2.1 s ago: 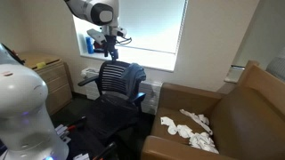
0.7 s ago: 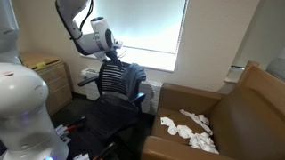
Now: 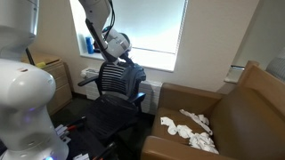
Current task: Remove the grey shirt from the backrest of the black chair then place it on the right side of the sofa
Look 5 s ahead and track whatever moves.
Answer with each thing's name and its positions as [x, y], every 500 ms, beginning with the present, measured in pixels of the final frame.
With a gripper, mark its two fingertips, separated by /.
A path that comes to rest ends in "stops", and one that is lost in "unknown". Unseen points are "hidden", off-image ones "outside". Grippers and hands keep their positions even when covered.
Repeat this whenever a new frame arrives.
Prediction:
grey shirt: [133, 76] [133, 76] [133, 76] [133, 76] [133, 76] [132, 74] [118, 72] [94, 72] [90, 81] [96, 95] [103, 110]
gripper: [134, 67]/[128, 63] [133, 68]/[127, 64] [133, 72]/[127, 67] [137, 75]/[133, 71] [136, 76]/[134, 74] [129, 70]/[129, 69] [106, 60]/[106, 60] [89, 50]/[89, 49] [99, 41]/[99, 40] [101, 62]/[100, 60] [102, 62]/[100, 60]

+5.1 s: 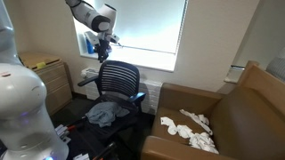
gripper: [102, 62]/[100, 60] [104, 74]/[101, 69] [105, 93]/[102, 88] [108, 99]/[105, 94] [105, 108]/[102, 103] [110, 110]/[108, 105] [112, 110]/[109, 104] [112, 109]/[110, 104] [114, 118]/[112, 113] [112, 117]/[110, 113] [113, 115]/[112, 114]

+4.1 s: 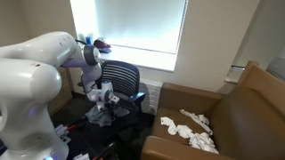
grey shirt: [105, 114] [106, 113] [107, 113] [111, 106] [117, 97] [121, 92] [126, 88] [128, 73] [113, 69] [118, 68] [132, 54]
gripper: [113, 119]/[111, 113] [112, 116]/[110, 113] [114, 113]/[114, 113] [120, 93]/[120, 93] [122, 77]/[122, 76] [123, 73]/[123, 73] [136, 65]/[136, 65] [136, 41]/[136, 40] [115, 35]/[114, 34] [118, 39]/[118, 39] [140, 27]/[140, 26]

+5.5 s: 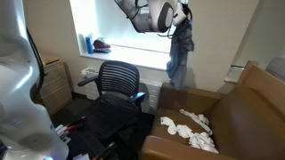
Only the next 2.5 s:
grey shirt: [180, 56] [187, 60] [228, 85] [216, 88] [203, 94] [215, 105]
gripper: [187, 22]/[187, 21] [202, 22]/[203, 21] [246, 35]/[247, 34] [214, 63]/[215, 62] [215, 64]/[215, 64] [209, 67]/[214, 63]

